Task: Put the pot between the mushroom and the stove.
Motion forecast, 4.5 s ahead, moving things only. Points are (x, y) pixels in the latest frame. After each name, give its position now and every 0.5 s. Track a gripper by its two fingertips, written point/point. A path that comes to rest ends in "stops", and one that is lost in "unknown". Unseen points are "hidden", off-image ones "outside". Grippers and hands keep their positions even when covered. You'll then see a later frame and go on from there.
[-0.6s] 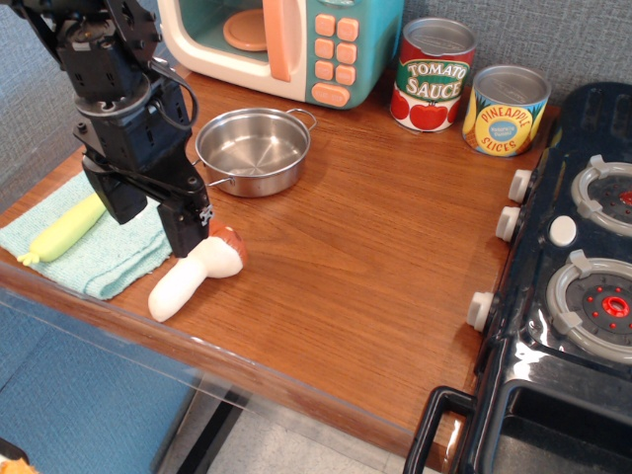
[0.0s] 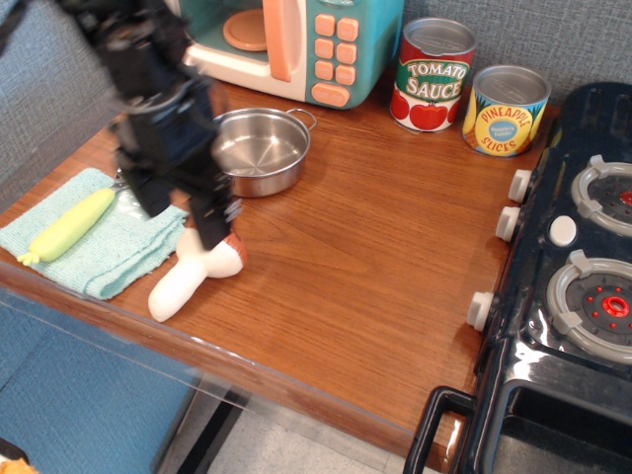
small steel pot: (253, 152) (253, 152) (253, 153) (252, 154) (280, 154) (313, 175) (330, 280) (328, 302) stops
black robot gripper: (155, 211)/(212, 244) (199, 200)/(243, 227) (244, 188)/(274, 209) (280, 180)/(297, 193) (313, 184)/(325, 195) (345, 210)/(357, 224) (351, 327)/(362, 346) (338, 339)/(357, 364) (303, 283)/(354, 332) (278, 262)/(346, 316)

